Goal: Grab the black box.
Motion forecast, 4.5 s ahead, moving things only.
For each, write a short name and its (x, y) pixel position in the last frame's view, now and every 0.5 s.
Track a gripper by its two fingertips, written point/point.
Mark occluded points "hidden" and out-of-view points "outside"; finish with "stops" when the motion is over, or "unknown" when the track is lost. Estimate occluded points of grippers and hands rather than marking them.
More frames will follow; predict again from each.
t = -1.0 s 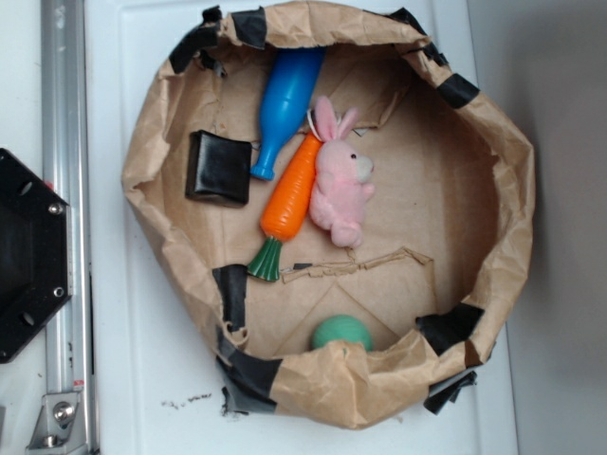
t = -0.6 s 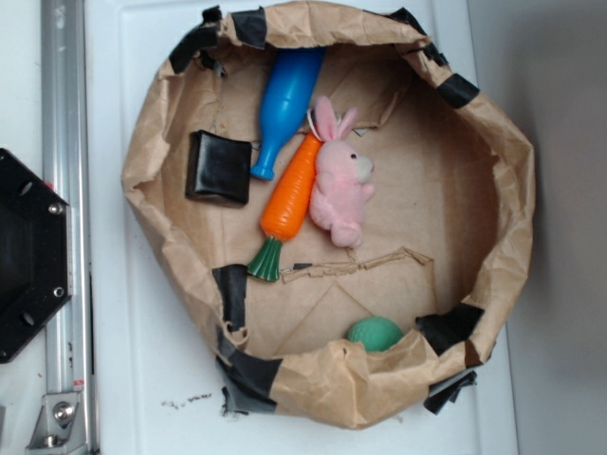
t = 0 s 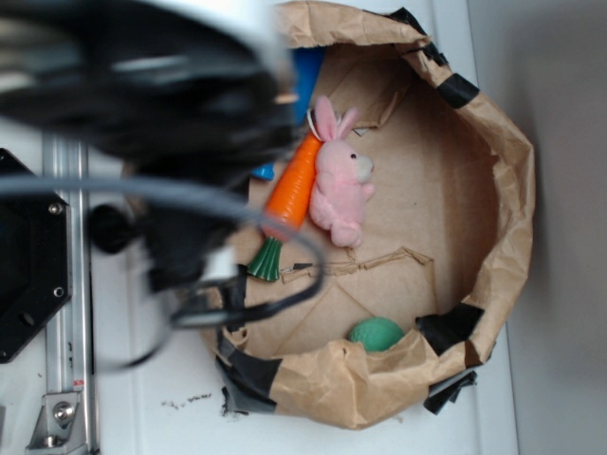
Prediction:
robot's right gripper: (204, 108)/(220, 236) (292, 129)/(293, 227) (280, 120)/(269, 216) (282, 113)/(265, 212) (269, 121)/(252, 217) (252, 131)/(241, 214) (234, 123)/(226, 202) (219, 127)/(210, 203) (231, 138)/(222, 212) (224, 136)/(220, 207)

